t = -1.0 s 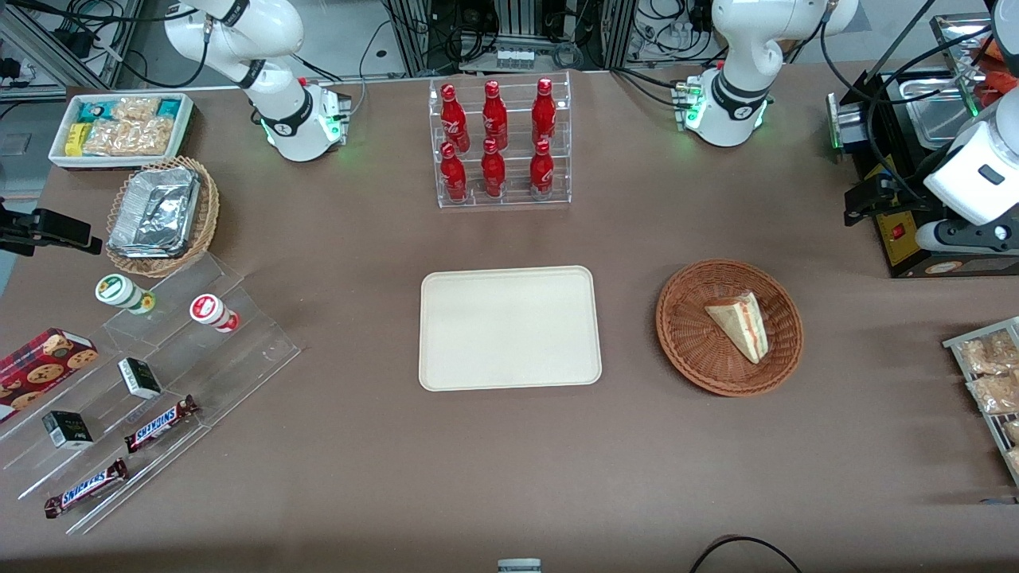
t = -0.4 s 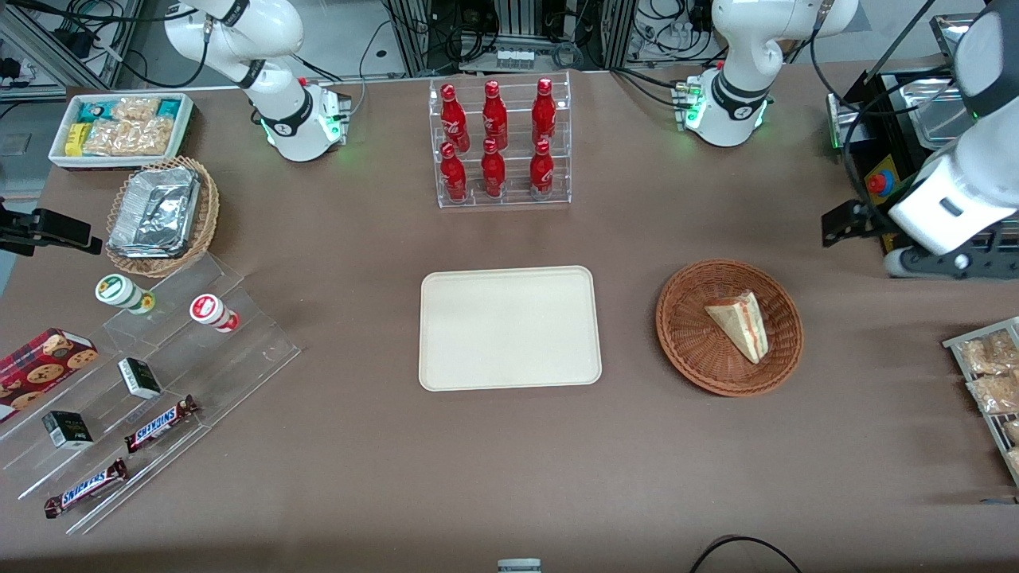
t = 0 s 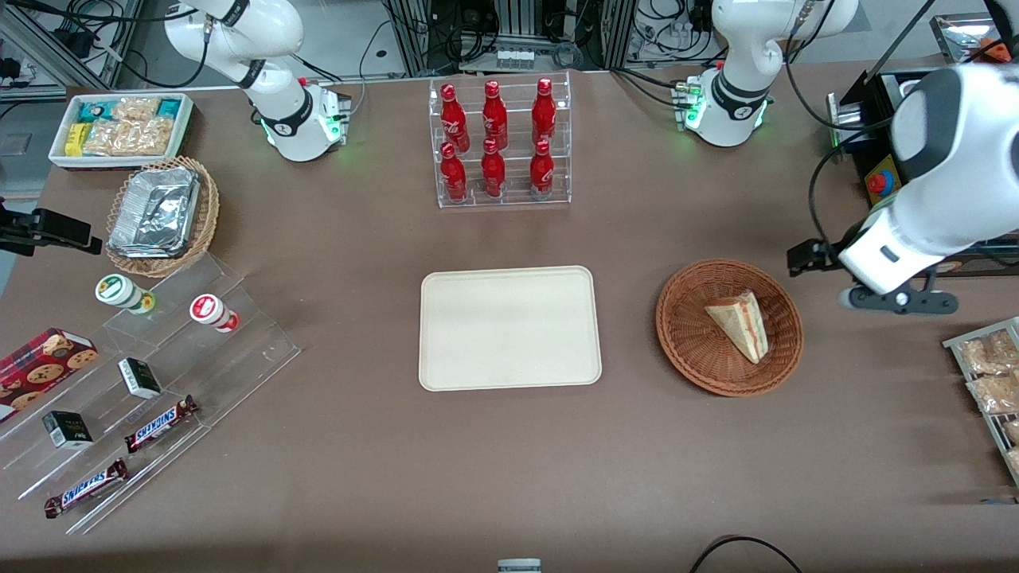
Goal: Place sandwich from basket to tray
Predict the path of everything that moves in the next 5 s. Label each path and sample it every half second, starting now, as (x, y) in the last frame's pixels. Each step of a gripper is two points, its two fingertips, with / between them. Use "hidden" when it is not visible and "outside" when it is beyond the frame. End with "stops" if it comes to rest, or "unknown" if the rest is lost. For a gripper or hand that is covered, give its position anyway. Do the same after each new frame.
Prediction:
triangular sandwich: (739, 325) (739, 325) (739, 325) (739, 325) (739, 325) (737, 325) (735, 325) (718, 325) (629, 326) (561, 325) (540, 326)
gripper: (794, 272)/(851, 275) (753, 303)/(802, 302) (732, 310)/(773, 295) (732, 316)/(762, 289) (726, 323)/(755, 296) (722, 326)/(747, 303) (732, 310)/(744, 301) (717, 309)/(725, 306) (624, 305)/(633, 304) (554, 304)/(562, 303) (515, 303)/(523, 302)

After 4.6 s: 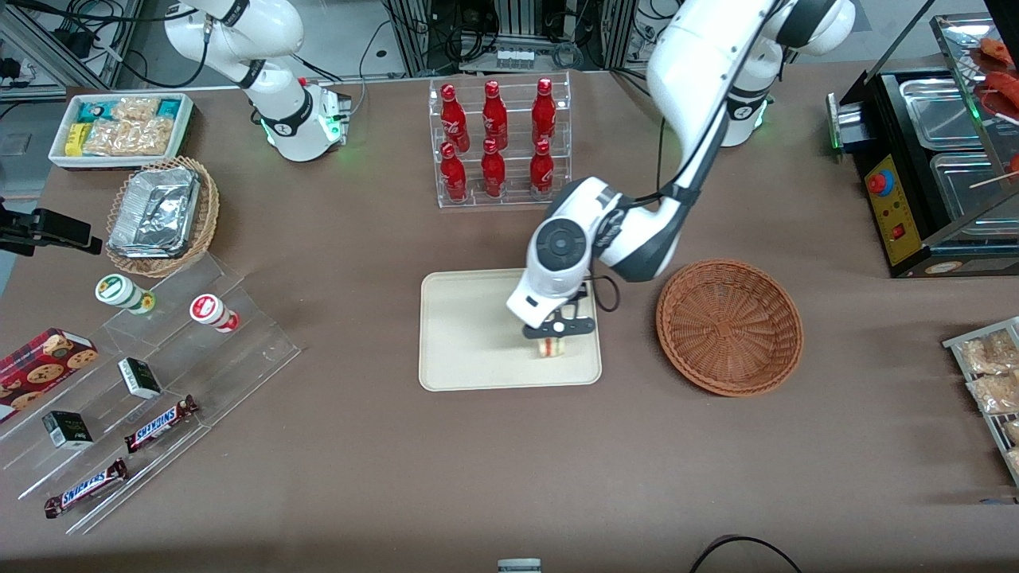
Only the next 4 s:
triangular sandwich: (549, 325) (537, 326) (526, 327) (516, 328) stops
gripper: (544, 304)/(553, 303) (514, 304)/(522, 303) (511, 312)/(519, 311) (490, 317)/(526, 309) (504, 299)/(553, 294) (626, 316)/(681, 320) (741, 301)/(800, 312) (798, 274)/(861, 282) (842, 237)/(909, 244)

